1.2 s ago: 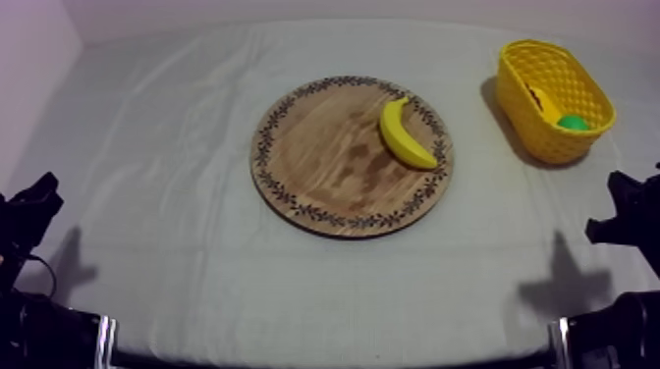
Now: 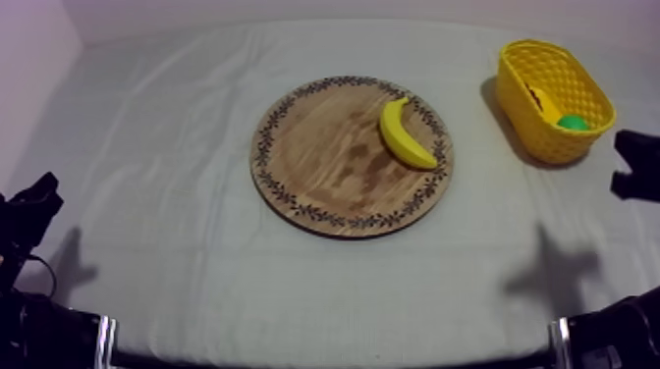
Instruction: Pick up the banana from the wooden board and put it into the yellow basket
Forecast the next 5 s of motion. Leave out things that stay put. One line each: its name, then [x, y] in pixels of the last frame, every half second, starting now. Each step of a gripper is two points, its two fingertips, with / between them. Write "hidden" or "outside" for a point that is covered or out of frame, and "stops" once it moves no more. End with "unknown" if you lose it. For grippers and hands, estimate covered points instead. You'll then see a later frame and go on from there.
yellow banana: [403, 136] [403, 136] [403, 136] [403, 136] [403, 136] [403, 136] [403, 136] [403, 136] [401, 139] [420, 119] [483, 88]
robot's right gripper: [629, 151]/[629, 151] [621, 41]/[622, 41] outside [479, 25]/[479, 25] [451, 81]/[476, 57] [430, 107]/[479, 59] [405, 129]/[454, 90] [384, 160]/[430, 123] [386, 159]/[415, 137] [405, 143]/[422, 131] [490, 57]/[509, 48]

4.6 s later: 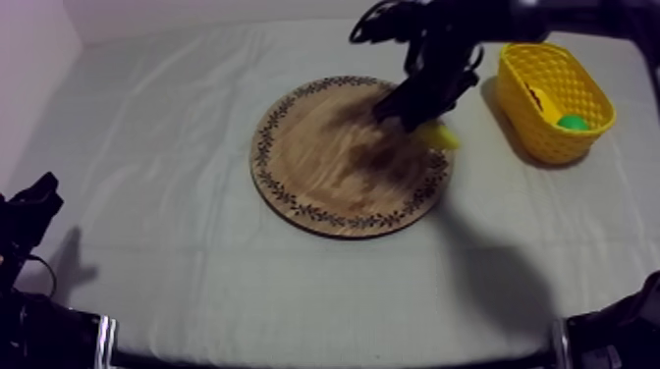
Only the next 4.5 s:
yellow banana: [425, 114] [498, 81] [570, 48] [564, 80] [555, 105] [551, 110] stops
robot's right gripper: [415, 131]/[433, 119] [511, 48]/[530, 41] [561, 61]/[580, 56] [556, 87]/[574, 83] [542, 96]/[592, 86] [556, 113]/[564, 110] [584, 160]/[586, 159] [610, 185]/[611, 185] [601, 201]/[602, 200] [606, 190]/[606, 190]

